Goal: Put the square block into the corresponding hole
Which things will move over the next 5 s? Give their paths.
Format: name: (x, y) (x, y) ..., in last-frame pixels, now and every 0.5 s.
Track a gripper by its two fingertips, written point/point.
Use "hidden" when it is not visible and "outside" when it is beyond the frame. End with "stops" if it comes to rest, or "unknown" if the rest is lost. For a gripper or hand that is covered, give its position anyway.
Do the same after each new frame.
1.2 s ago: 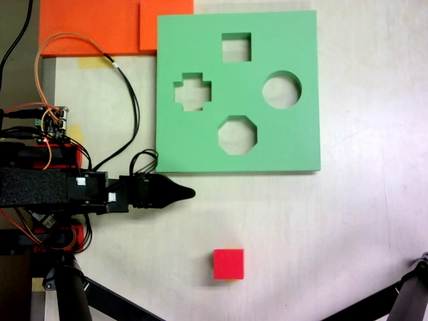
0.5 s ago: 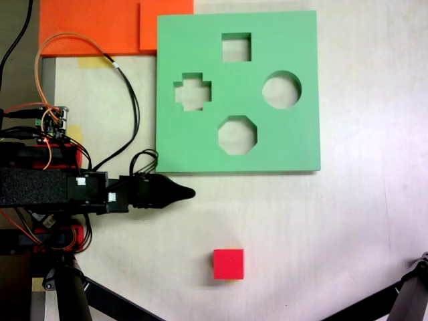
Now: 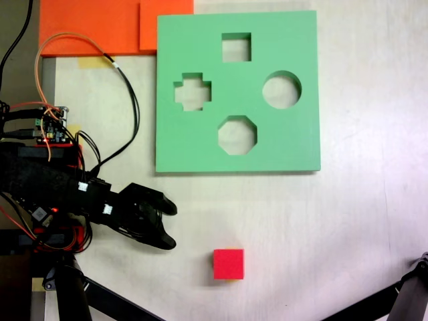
red square block: (229, 264) (229, 264) (229, 264) (229, 264) (229, 262) (221, 254) (217, 202) (235, 100) (235, 56) (234, 44) (236, 41)
black robot gripper: (176, 211)/(175, 245) (187, 204)/(179, 254) (219, 224)/(204, 299) (225, 241)/(219, 304) (226, 246)/(225, 278) (220, 238)/(218, 269) (216, 185)/(212, 217) (229, 82)/(225, 114) (228, 39)/(226, 71) (228, 28)/(226, 60) (232, 23)/(231, 65)

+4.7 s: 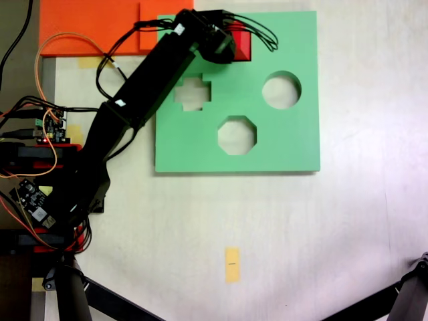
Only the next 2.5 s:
black robot gripper: (231, 25)/(229, 58) (233, 22)/(232, 70) (229, 13)/(238, 78) (256, 127)/(264, 166) (234, 189)/(244, 211) (200, 197)/(204, 202)

